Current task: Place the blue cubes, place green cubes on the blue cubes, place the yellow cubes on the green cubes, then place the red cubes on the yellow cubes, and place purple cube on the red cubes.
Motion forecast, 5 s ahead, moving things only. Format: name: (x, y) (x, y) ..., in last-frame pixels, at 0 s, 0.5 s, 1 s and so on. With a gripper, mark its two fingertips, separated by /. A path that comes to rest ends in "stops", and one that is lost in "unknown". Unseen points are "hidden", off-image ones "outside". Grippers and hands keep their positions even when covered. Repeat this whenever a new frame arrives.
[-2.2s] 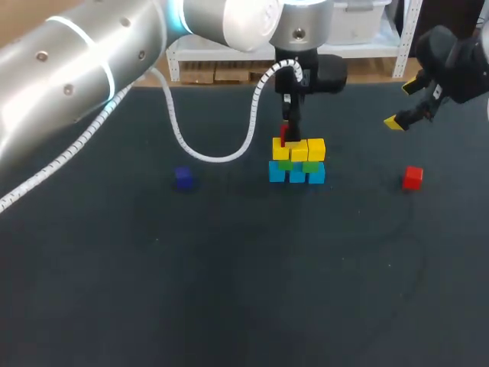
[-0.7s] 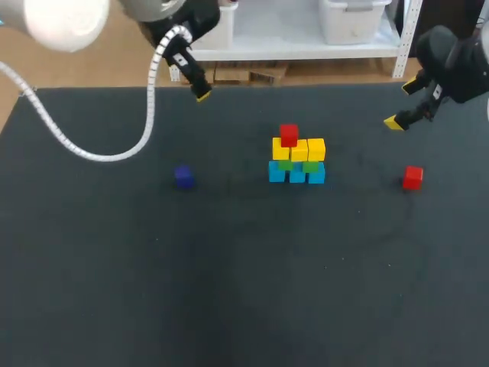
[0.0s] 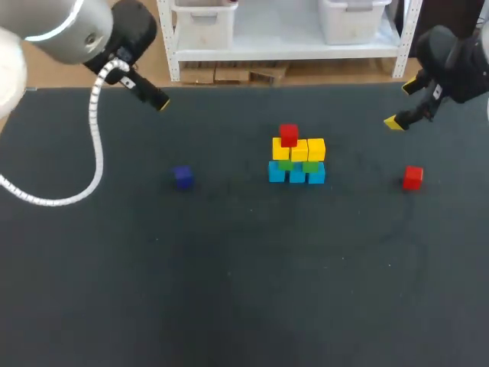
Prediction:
red cube: (413, 178) (413, 178) (413, 178) (413, 178) (413, 178) (413, 178) (413, 178) (410, 170) (396, 149) (366, 128) (336, 130)
robot's right gripper: (390, 123)/(406, 92) (390, 123)/(406, 92) (390, 123)/(406, 92) (394, 142)/(405, 109) (414, 169)/(413, 135) (414, 191)/(413, 161) (414, 195)/(413, 167) (415, 185)/(415, 175) (399, 150)/(397, 138) (362, 126)/(358, 114) (338, 135)/(333, 123)

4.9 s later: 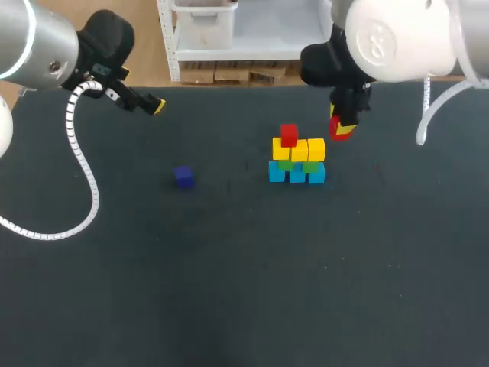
red cube: (340, 128) (325, 131) (320, 125) (321, 125) (319, 127) (311, 130) (309, 133) stops
robot's right gripper: (342, 132)/(337, 120) (325, 134)/(321, 123) (321, 126)/(318, 115) (322, 126)/(320, 116) (319, 129)/(317, 119) (310, 133)/(308, 123) (309, 135)/(307, 126) (310, 137)/(308, 128) (311, 144)/(306, 127) (311, 136)/(305, 111) (316, 118)/(310, 90)

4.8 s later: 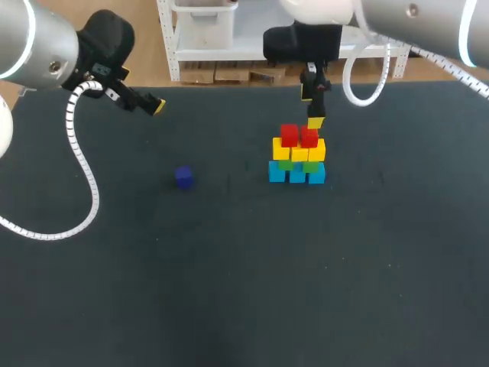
robot's left gripper: (126, 76)/(158, 105) (126, 76)/(158, 105) (126, 76)/(158, 105) (126, 76)/(158, 105) (126, 76)/(158, 105) (126, 76)/(158, 105) (126, 76)/(158, 105) (126, 76)/(158, 105) (156, 105)/(174, 142) (177, 136)/(183, 170) (183, 147)/(187, 176)
robot's right gripper: (314, 127)/(308, 100) (341, 116)/(339, 88) (378, 126)/(384, 96) (382, 132)/(390, 97) (372, 128)/(388, 94) (390, 123)/(414, 94) stops

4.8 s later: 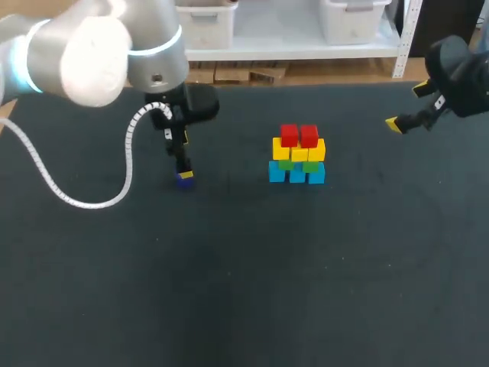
purple cube: (183, 177) (183, 177) (183, 177) (184, 175) (190, 144) (213, 108) (257, 99) (283, 113) (296, 121) stops
robot's left gripper: (183, 143)/(187, 174) (181, 153)/(187, 180) (179, 164)/(188, 193) (177, 167)/(181, 178) (178, 139)/(181, 150) (209, 92)/(210, 104) (256, 90)/(255, 101) (282, 106)/(282, 116) (295, 113)/(295, 123) stops

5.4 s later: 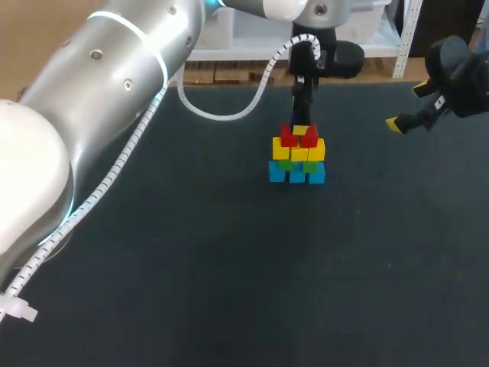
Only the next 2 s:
robot's left gripper: (299, 110)/(300, 130) (297, 85)/(299, 115) (267, 71)/(274, 100) (213, 57)/(227, 88) (155, 53)/(177, 87)

